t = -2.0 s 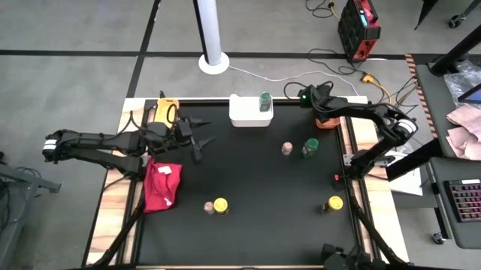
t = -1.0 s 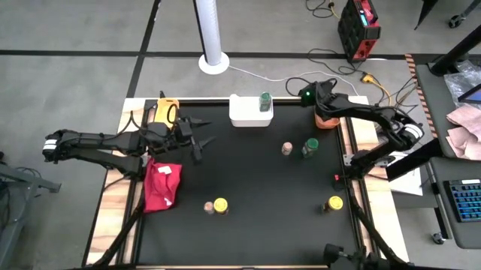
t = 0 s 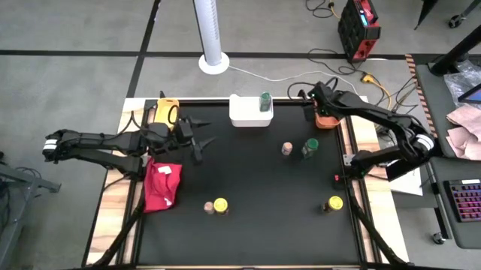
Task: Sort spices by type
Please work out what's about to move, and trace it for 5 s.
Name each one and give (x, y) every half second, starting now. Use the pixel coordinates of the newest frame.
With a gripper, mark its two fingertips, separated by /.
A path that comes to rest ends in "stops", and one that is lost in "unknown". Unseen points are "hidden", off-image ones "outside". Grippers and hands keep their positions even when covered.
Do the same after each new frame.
left gripper: (216, 137)/(211, 122) (216, 137)/(211, 122) (216, 137)/(211, 122) (216, 137)/(211, 122) (217, 139)/(213, 124) (220, 145)/(217, 128) (221, 154)/(219, 138) (221, 154)/(219, 138) (223, 157)/(222, 141) (229, 164)/(229, 148) (232, 165)/(231, 148)
right gripper: (328, 98)/(317, 107) (327, 98)/(317, 108) (326, 98)/(316, 110) (326, 97)/(315, 111) (317, 104)/(308, 118) (304, 121)/(298, 136) (295, 132)/(291, 148) (289, 135)/(287, 152) (284, 138)/(284, 155) (283, 140)/(283, 156) (283, 143)/(284, 155)

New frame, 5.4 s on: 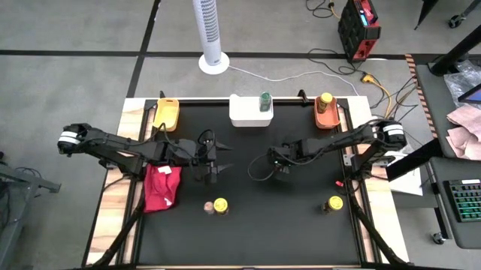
pink-capped spice jar: hidden hidden (259, 153) (252, 151) (250, 151) (250, 151) (252, 152) (257, 161) (289, 197) (305, 214) hidden
left gripper: (234, 165)/(233, 149) (234, 166)/(234, 149) (238, 169)/(239, 152) (242, 166)/(243, 148) (246, 162)/(246, 146) (248, 160)/(247, 146) (249, 157)/(248, 148) (248, 159)/(248, 152) (244, 153)/(244, 151) stops
right gripper: (283, 145)/(285, 154) (278, 145)/(280, 154) (257, 147)/(259, 157) (251, 146)/(252, 156) (250, 146)/(251, 156) (250, 147)/(251, 157) (252, 144)/(252, 157) (259, 138)/(259, 158) (269, 143)/(271, 161) (292, 188)/(299, 203) (295, 204)/(307, 218)

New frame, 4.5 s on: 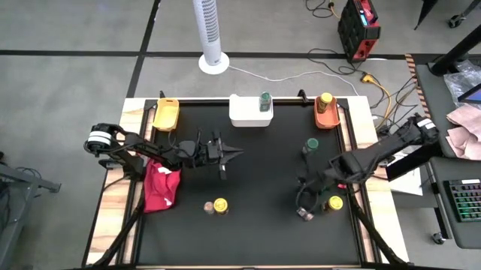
pink-capped spice jar: (305, 214) hidden (307, 215) hidden (298, 205) (263, 177) (255, 169) (253, 168) (253, 168) (251, 168) (244, 166)
left gripper: (243, 152)/(243, 151) (244, 152)/(244, 151) (245, 153)/(245, 150) (245, 154)/(244, 149) (244, 157)/(244, 150) (240, 170)/(241, 157) (241, 178)/(242, 159) (245, 177)/(247, 158) (250, 176)/(251, 158) (251, 174)/(252, 160) (245, 172)/(246, 159)
right gripper: (292, 188)/(299, 203) (295, 204)/(307, 218) (298, 207)/(310, 220) (301, 209)/(309, 218) (294, 201)/(300, 210) (260, 172)/(264, 182) (252, 161)/(255, 171) (251, 160)/(253, 170) (250, 160)/(253, 170) (251, 160)/(253, 171) (252, 161)/(255, 175)

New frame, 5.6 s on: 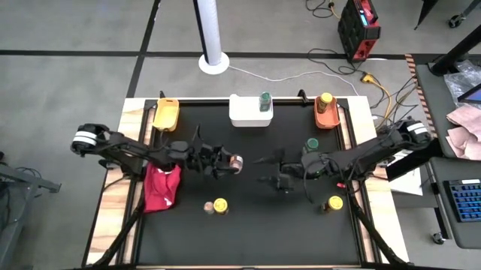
pink-capped spice jar: (236, 164) (237, 166) (238, 167) (240, 166) (244, 162) (249, 155) (250, 154) (250, 153) (250, 153) (249, 152) (248, 149)
left gripper: (238, 170)/(239, 157) (239, 171)/(240, 159) (240, 173)/(241, 160) (241, 173)/(242, 159) (242, 171)/(243, 155) (246, 169)/(245, 149) (249, 169)/(247, 148) (249, 167)/(248, 147) (249, 164)/(248, 146) (250, 161)/(249, 145) (250, 156)/(248, 144)
right gripper: (253, 162)/(257, 180) (248, 159)/(251, 177) (243, 157)/(245, 174) (241, 156)/(243, 172) (242, 153)/(243, 167) (247, 148)/(247, 161) (248, 147)/(247, 160) (248, 147)/(247, 159) (248, 146)/(247, 159) (249, 145)/(248, 159) (253, 142)/(250, 159)

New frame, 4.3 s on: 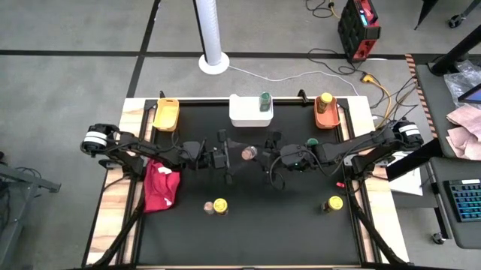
pink-capped spice jar: (250, 153) (249, 150) (236, 139) (202, 112) (180, 95) (172, 98) (171, 102) hidden hidden hidden hidden
left gripper: (250, 163)/(249, 146) (250, 158)/(248, 144) (239, 145)/(235, 134) (206, 117)/(200, 108) (183, 100)/(177, 92) (177, 103)/(169, 95) (175, 106)/(168, 98) (175, 110)/(167, 103) (175, 114)/(167, 106) stops
right gripper: (248, 146)/(247, 159) (251, 143)/(249, 159) (257, 139)/(254, 157) (266, 133)/(265, 151) (271, 131)/(270, 149) (276, 133)/(274, 151) stops

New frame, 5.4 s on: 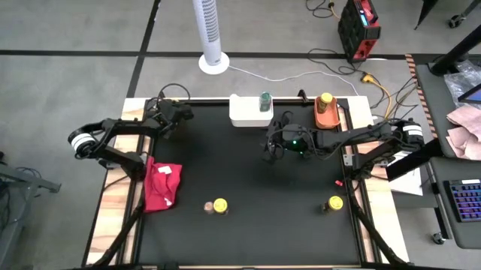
left gripper: (175, 115)/(167, 107) (175, 115)/(167, 107) (175, 115)/(167, 107) (176, 114)/(167, 107) (176, 114)/(167, 106) (177, 113)/(168, 106) (177, 114)/(168, 106) (179, 115)/(168, 105) (181, 114)/(169, 103) (193, 125)/(184, 112) (208, 139)/(202, 124)
right gripper: (277, 133)/(275, 151) (269, 130)/(268, 148) (262, 126)/(260, 144) (261, 126)/(260, 144) (261, 125)/(260, 143) (261, 125)/(260, 143) (261, 125)/(260, 143) (261, 125)/(260, 143) (261, 126)/(260, 143) (262, 129)/(262, 146) (264, 133)/(264, 150)

